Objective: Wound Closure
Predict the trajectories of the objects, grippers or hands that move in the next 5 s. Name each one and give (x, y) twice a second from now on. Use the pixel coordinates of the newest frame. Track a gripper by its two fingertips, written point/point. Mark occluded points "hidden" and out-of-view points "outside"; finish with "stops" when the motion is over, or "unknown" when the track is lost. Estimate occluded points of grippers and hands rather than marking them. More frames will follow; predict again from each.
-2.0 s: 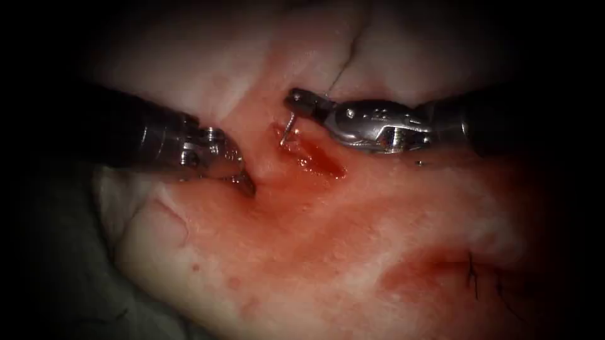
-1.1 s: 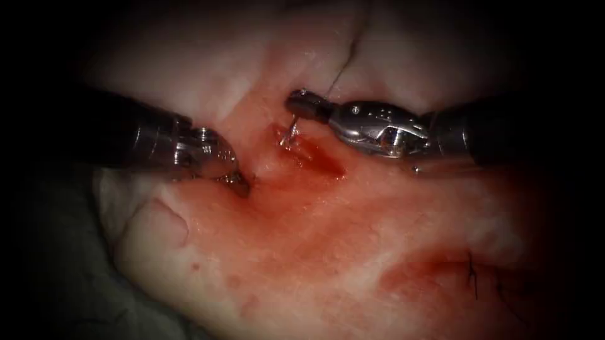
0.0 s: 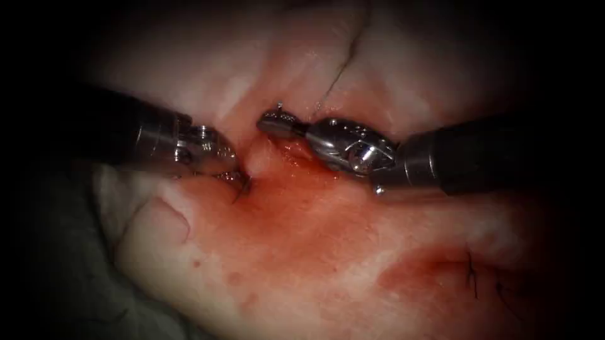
curved suture needle: (259, 162) (259, 164) (260, 164) (269, 160) (272, 156) (274, 156) (275, 155) (276, 157) (272, 163) (261, 187) (242, 202)
grey suture thread: (338, 76) (339, 76) (339, 76) (338, 81) (337, 82) (337, 83) (337, 84) (336, 86) (336, 87) (336, 87) (333, 93)
left gripper: (251, 187)/(246, 193) (248, 185)/(243, 191) (249, 184)/(243, 191) (248, 138)/(244, 144) (253, 144)/(239, 182) (267, 153)/(254, 189) (274, 164)/(264, 190) (278, 176)/(271, 193) (266, 190)/(261, 201) (261, 214)/(255, 229) (234, 235)/(228, 249)
right gripper: (263, 115)/(257, 125) (276, 106)/(258, 127) (282, 100)/(258, 127) (295, 107)/(278, 133) (314, 104)/(293, 131) (312, 102)/(292, 130) (310, 102)/(289, 129) (309, 101)/(288, 127) (314, 100)/(293, 127) (320, 96)/(300, 124) (318, 98)/(298, 125)

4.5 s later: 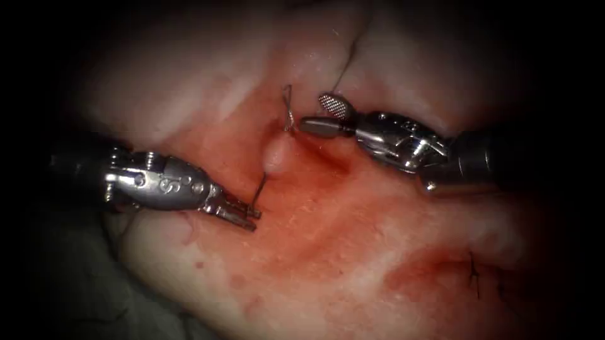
curved suture needle: (261, 187) (242, 202) (238, 159) (244, 139) (247, 111) (249, 81) (250, 51) (235, 48) (225, 98) (194, 93) (159, 55)
grey suture thread: (336, 87) (333, 93) (320, 110) (305, 117) (296, 109) (288, 98) (280, 87) (276, 93) (272, 132) (250, 139) (236, 123)
left gripper: (261, 214)/(255, 229) (234, 235)/(228, 249) (226, 190)/(220, 205) (234, 169)/(228, 185) (240, 139)/(236, 156) (246, 105)/(244, 124) (252, 72)/(252, 92) (236, 70)/(236, 92) (221, 134)/(220, 155) (182, 131)/(182, 151) (144, 81)/(143, 99)
right gripper: (320, 96)/(300, 124) (318, 98)/(298, 125) (314, 121)/(304, 144) (289, 151)/(285, 160) (287, 149)/(281, 163) (291, 139)/(280, 162) (294, 129)/(280, 162) (280, 143)/(272, 160) (263, 200)/(260, 208) (266, 206)/(256, 241) (300, 163)/(284, 210)

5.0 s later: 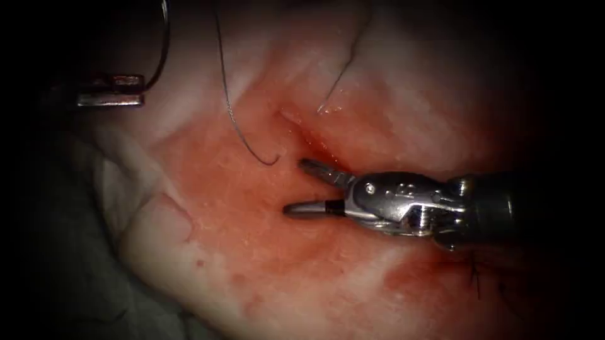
curved suture needle: (159, 55) (168, 60) (176, 66) (154, 62) (132, 57) (125, 56) (140, 60) stops
grey suture thread: (236, 123) (238, 123) (284, 91) (244, 134) (205, 177) (184, 197) (191, 180) (213, 217) (197, 304) (195, 301) (194, 299)
left gripper: (144, 81)/(143, 99) (154, 92)/(153, 110) (164, 97)/(164, 116) (138, 91)/(138, 109) (113, 85)/(113, 102) (105, 84)/(105, 101) (124, 90)/(124, 108) (128, 93)/(127, 111) stops
right gripper: (300, 163)/(284, 210) (280, 142)/(264, 184) (280, 160)/(277, 167) (281, 160)/(273, 184) (282, 160)/(269, 200) (280, 160)/(268, 198) (273, 161)/(271, 167) (276, 274)/(274, 282) (267, 276)/(261, 336) (277, 194)/(268, 244) (270, 154)/(262, 187)

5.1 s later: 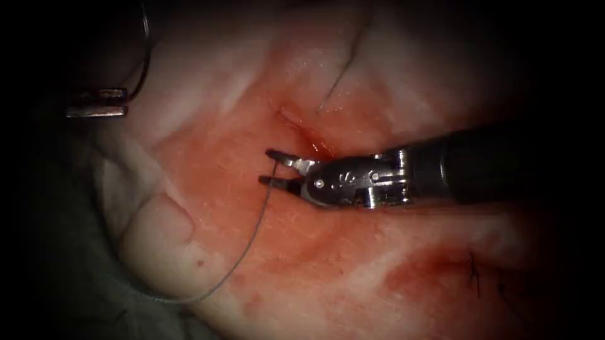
curved suture needle: (142, 63) (147, 67) (147, 67) (147, 68) (148, 69) stops
grey suture thread: (194, 299) (222, 272) (273, 264) (262, 274) (257, 276) (252, 278) (274, 266) (261, 230) (267, 222) stops
left gripper: (128, 94)/(127, 111) (133, 98)/(133, 116) (133, 98)/(134, 116) (134, 100)/(135, 118) (135, 101)/(136, 118) stops
right gripper: (267, 152)/(259, 179) (291, 214)/(289, 222) (246, 303)/(244, 339) (301, 196)/(291, 250) (293, 194)/(286, 230) (285, 192)/(282, 210) (274, 232)/(272, 241) (223, 331)/(221, 339) (300, 187)/(290, 241) (280, 236)/(273, 274) (261, 286)/(256, 307)

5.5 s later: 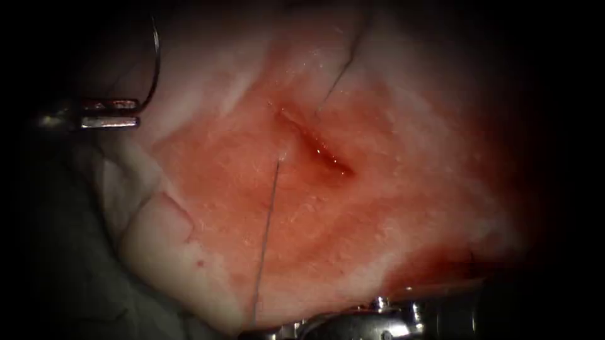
grey suture thread: (269, 217) (268, 217) (267, 217) (267, 217) (253, 200) (281, 210) (269, 210) (269, 210) (272, 209) (276, 208) (278, 208)
right gripper: (241, 335)/(239, 339) (265, 237)/(258, 266) (282, 155)/(272, 203) (275, 143)/(264, 189) (268, 167)/(267, 175) (267, 231)/(265, 239) (233, 307)/(232, 316) (253, 283)/(249, 327) (265, 238)/(259, 291) (271, 177)/(263, 226) (271, 158)/(264, 197)

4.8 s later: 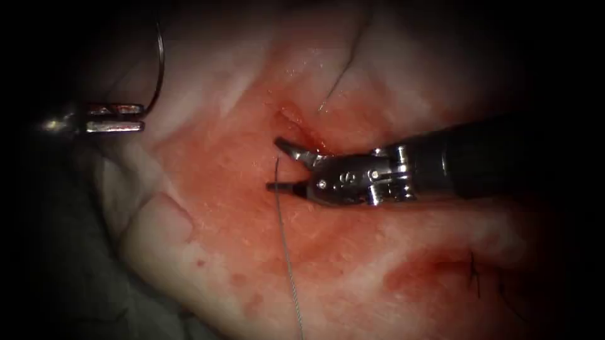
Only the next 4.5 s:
grey suture thread: (279, 208) (277, 208) (275, 208) (274, 207) (275, 206) (278, 205) (286, 204) (295, 203) (295, 219) (288, 247)
right gripper: (275, 141)/(266, 187) (266, 185)/(260, 212) (256, 229)/(255, 238) (249, 292)/(248, 300) (266, 297)/(263, 325) (291, 240)/(287, 289) (287, 223)/(284, 255) (283, 206)/(280, 220) (275, 212)/(271, 233) (264, 233)/(258, 276)

